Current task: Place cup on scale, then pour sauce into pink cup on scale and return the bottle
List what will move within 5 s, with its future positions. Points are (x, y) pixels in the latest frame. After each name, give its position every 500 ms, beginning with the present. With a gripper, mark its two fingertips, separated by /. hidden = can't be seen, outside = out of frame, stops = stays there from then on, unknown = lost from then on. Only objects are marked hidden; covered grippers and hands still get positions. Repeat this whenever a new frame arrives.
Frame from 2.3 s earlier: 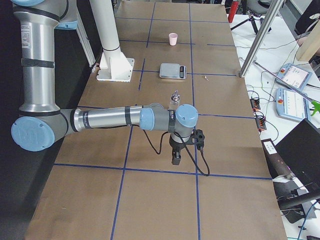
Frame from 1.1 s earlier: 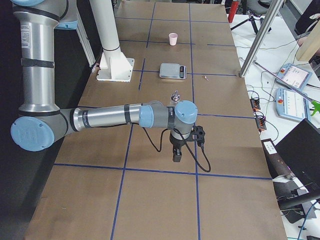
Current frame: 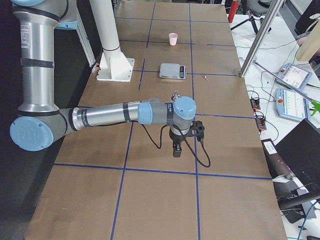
pink cup: (173, 39) (173, 39) (173, 39) (173, 39) (173, 39) (173, 39) (173, 39) (175, 40) (174, 48) (171, 57) (170, 63)
robot's left gripper: outside/(180, 0) outside (183, 4)/(181, 6) (179, 18)/(179, 21) (174, 27)/(175, 31) (172, 32)/(172, 36) (172, 36)/(172, 37) (174, 37)/(174, 37) (172, 48)/(172, 48) (169, 57)/(169, 57) (169, 59)/(169, 60)
robot's right gripper: (174, 138)/(175, 154) (174, 136)/(176, 152) (175, 132)/(176, 149) (175, 131)/(176, 148) (175, 131)/(176, 147) (174, 130)/(176, 146) (174, 130)/(175, 146) (174, 128)/(175, 144) (174, 120)/(176, 136) (174, 117)/(176, 133) (174, 116)/(176, 133)

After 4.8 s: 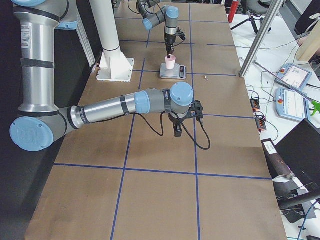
robot's left gripper: (169, 59)/(169, 59) (169, 60)/(169, 60) (168, 60)/(169, 60) (169, 54)/(170, 57) (177, 42)/(179, 44) (182, 37)/(185, 38) (189, 29)/(190, 31) (194, 21)/(194, 24) (197, 13)/(196, 16) stops
robot's right gripper: (174, 116)/(176, 133) (174, 116)/(176, 132) (174, 115)/(176, 132) (173, 109)/(175, 126) (172, 92)/(175, 107) (170, 81)/(173, 95) (163, 87)/(165, 98) (162, 96)/(163, 106) (166, 97)/(166, 107) (170, 97)/(170, 107) (174, 99)/(173, 109)

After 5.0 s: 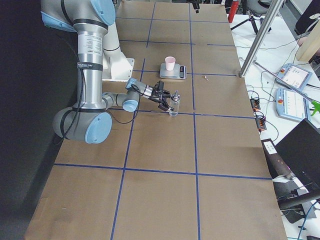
clear glass sauce bottle with metal spout: (174, 104) (174, 104) (176, 97) (178, 90) (180, 83) (180, 77) (180, 71) (180, 66) stops
robot's right gripper: (175, 100)/(174, 109) (177, 103)/(176, 113) (178, 103)/(177, 111) (181, 94)/(182, 100) (183, 83)/(184, 88) (183, 75)/(185, 79) (181, 73)/(184, 76) (181, 70)/(185, 70) (178, 72)/(182, 68) (178, 72)/(181, 66) (179, 70)/(182, 63)

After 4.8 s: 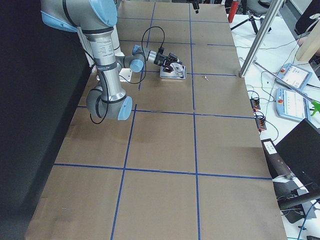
clear glass sauce bottle with metal spout: (178, 67) (178, 66) (178, 65) (178, 64) (178, 65) (177, 69) (175, 73) (172, 82) (170, 93) (169, 96) (169, 98)
robot's right gripper: (178, 71)/(182, 65) (179, 71)/(183, 63) (180, 70)/(183, 62) (181, 69)/(184, 61) (181, 70)/(184, 62) (178, 70)/(181, 67) (177, 69)/(179, 72) (175, 83)/(176, 88) (172, 94)/(173, 101) (172, 96)/(173, 103) (172, 99)/(172, 106)

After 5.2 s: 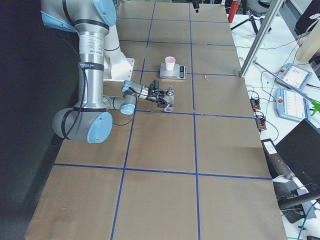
robot's left gripper: (198, 10)/(197, 14) (198, 10)/(197, 14) (197, 10)/(197, 13) (197, 9)/(196, 13) (197, 10)/(196, 13) (197, 9)/(196, 13) (196, 7)/(195, 11) (196, 0)/(194, 4) outside/(192, 2) outside outside
robot's right gripper: (172, 99)/(172, 106) (171, 99)/(172, 106) (170, 99)/(171, 107) (167, 99)/(168, 109) (161, 102)/(162, 112) (157, 107)/(159, 117) (156, 115)/(158, 126) (166, 121)/(168, 133) (188, 127)/(191, 139) (205, 130)/(211, 144) (194, 145)/(203, 162)

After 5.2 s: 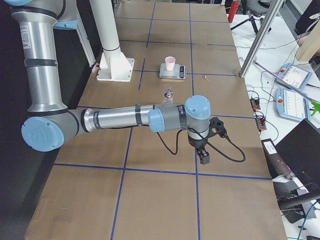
robot's right gripper: (185, 148)/(191, 165) (172, 147)/(174, 164) (169, 139)/(171, 156) (170, 133)/(174, 149) (167, 135)/(171, 151) (167, 134)/(171, 150) (168, 132)/(171, 148) (168, 131)/(172, 147) (169, 131)/(172, 147) (170, 131)/(175, 147) (171, 131)/(175, 147)

